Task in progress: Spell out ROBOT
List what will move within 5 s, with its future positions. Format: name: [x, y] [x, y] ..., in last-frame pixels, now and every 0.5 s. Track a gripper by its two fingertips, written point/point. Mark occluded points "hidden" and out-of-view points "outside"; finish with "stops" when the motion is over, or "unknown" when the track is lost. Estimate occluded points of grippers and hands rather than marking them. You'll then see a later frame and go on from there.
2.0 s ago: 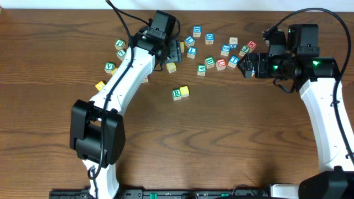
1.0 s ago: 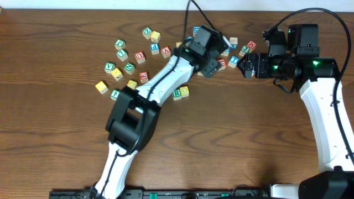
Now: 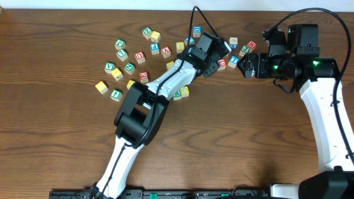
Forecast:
robot's left gripper: [208, 55]/[214, 64] [208, 56]/[214, 64] [207, 58]/[213, 66] [208, 60]/[212, 65] [205, 58]/[210, 62] [200, 48]/[206, 50] [186, 72]/[192, 72] [190, 78]/[197, 77] [193, 86]/[199, 86] stops

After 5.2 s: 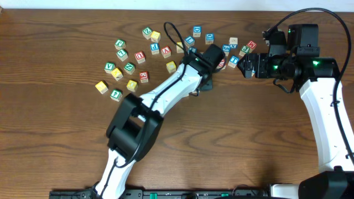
robot's left gripper: [191, 83]/[202, 83] [190, 68]/[201, 69] [173, 58]/[184, 58] [160, 53]/[171, 52] [143, 59]/[154, 58] [133, 66]/[144, 68] [128, 66]/[139, 69] [129, 73]/[141, 78] [124, 78]/[137, 82] [125, 85]/[137, 89] [128, 83]/[136, 86]

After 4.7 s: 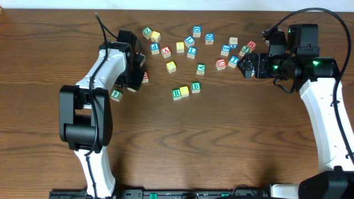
green R block: [176, 94] [176, 94] [176, 94] [176, 94] [176, 94] hidden hidden hidden hidden hidden [167, 97]
yellow O block: [184, 91] [184, 91] [184, 91] [184, 91] [184, 91] hidden hidden hidden hidden hidden [174, 93]
green B block: [196, 87] [196, 87] [196, 87] [196, 87] [196, 87] hidden hidden hidden hidden hidden [182, 89]
yellow O block: [132, 86] [132, 86] hidden hidden hidden hidden hidden hidden [194, 90] stops
robot's left gripper: [126, 84]/[137, 87] [128, 84]/[137, 87] [130, 84]/[136, 86] [145, 62]/[152, 62] [202, 80]/[209, 81] [205, 81]/[211, 81] [195, 86]/[201, 86] [189, 89]/[199, 89] [189, 84]/[201, 83] [164, 51]/[181, 50] [165, 43]/[181, 43]

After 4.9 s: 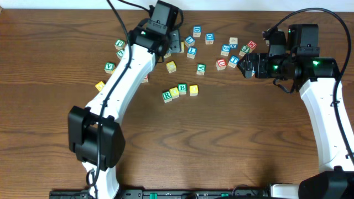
blue T block: [233, 61] [233, 61] [233, 61] [233, 61] [233, 61] [233, 61] [234, 63] [232, 66] [217, 77] [202, 86] [202, 87]
robot's left gripper: [159, 41]/[176, 40] [157, 48]/[173, 48] [128, 38]/[146, 37] [115, 41]/[133, 39] [115, 41]/[133, 39] [115, 41]/[133, 39] [115, 41]/[133, 39] [115, 41]/[133, 39] [115, 41]/[133, 39] [115, 41]/[133, 39] [109, 41]/[127, 39]
robot's right gripper: [239, 64]/[263, 64] [239, 64]/[263, 64] [239, 54]/[264, 54] [232, 46]/[255, 53] [230, 53]/[244, 60] [230, 56]/[240, 60] [233, 60]/[236, 61] [231, 64]/[235, 64] [206, 77]/[210, 77] [198, 85]/[208, 83] [199, 84]/[211, 82]

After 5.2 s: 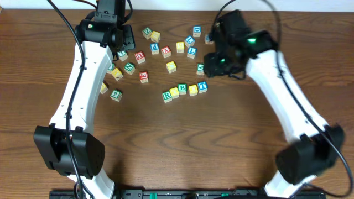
yellow O block: [193, 90] [193, 90] [193, 90] [193, 90] [193, 90] [193, 90] [191, 91] [188, 92] stops
blue T block: [202, 87] [202, 87] [202, 87] [202, 87] [202, 87] [202, 87] [199, 88] [196, 90] stops
robot's left gripper: [107, 41]/[125, 39] [107, 42]/[125, 40] [106, 42]/[125, 40] [112, 47]/[123, 45] [116, 54]/[121, 53] [127, 72]/[128, 72] [129, 69]/[131, 69] [129, 69]/[130, 69] [129, 66]/[130, 66] [106, 56]/[108, 56] [103, 57]/[105, 57]
robot's right gripper: [205, 71]/[220, 68] [210, 73]/[225, 71] [209, 72]/[225, 70] [208, 74]/[218, 73] [198, 71]/[205, 71] [207, 79]/[211, 79] [207, 87]/[208, 87] [200, 89]/[202, 89] [193, 73]/[197, 73] [177, 73]/[180, 72] [175, 80]/[177, 80]

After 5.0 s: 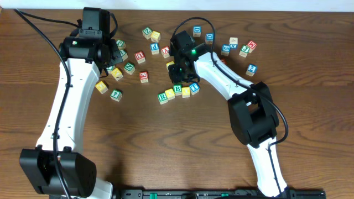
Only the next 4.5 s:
robot's right gripper: [175, 80]/[177, 79] [175, 83]/[177, 83] [176, 87]/[178, 87] [176, 87]/[178, 87] [175, 88]/[178, 87] [174, 85]/[177, 84] [169, 79]/[173, 78] [164, 85]/[167, 85] [165, 87]/[168, 86] [168, 90]/[170, 90]

